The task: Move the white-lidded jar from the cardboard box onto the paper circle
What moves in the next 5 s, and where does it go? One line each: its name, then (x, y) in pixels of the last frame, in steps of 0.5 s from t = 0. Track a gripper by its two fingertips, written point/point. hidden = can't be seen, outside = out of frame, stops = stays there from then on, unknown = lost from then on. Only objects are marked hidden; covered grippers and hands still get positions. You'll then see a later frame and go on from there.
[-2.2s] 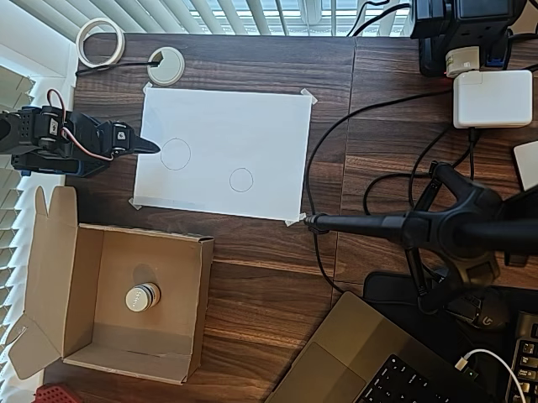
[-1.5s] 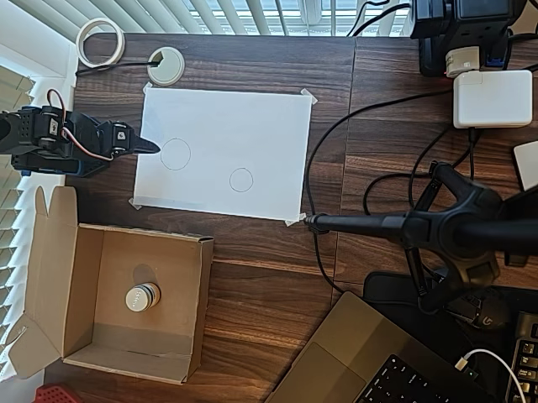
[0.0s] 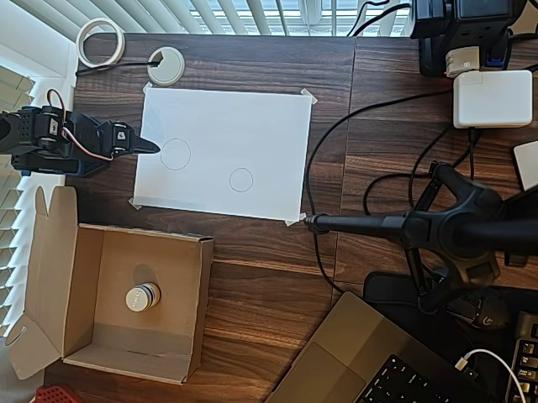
white-lidded jar: (143, 297) (143, 297) (143, 297) (143, 297) (143, 297) (143, 297) (143, 297) (142, 298) (139, 302) (134, 305) (181, 189)
gripper: (159, 151)/(159, 151) (159, 151)/(160, 151) (167, 155)/(176, 146) (141, 182)/(153, 164) (127, 277)/(148, 260) (131, 312)/(155, 292) (138, 312)/(163, 290) (136, 313)/(158, 294) (137, 315)/(154, 301) (127, 321)/(149, 305) (184, 207)/(194, 182)

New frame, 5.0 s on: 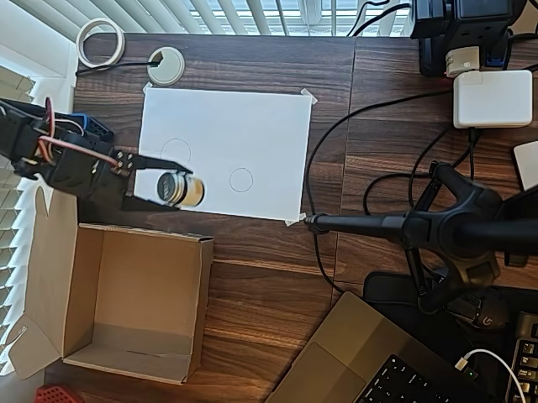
white-lidded jar: (181, 189) (233, 183) (240, 179) (236, 178) stops
gripper: (184, 207)/(194, 182) (238, 198)/(243, 176) (246, 194)/(250, 172) (240, 192)/(244, 171) (240, 192)/(244, 170) (242, 192)/(247, 164) (242, 187)/(252, 150) (188, 149)/(191, 132) (156, 147)/(157, 147) stops

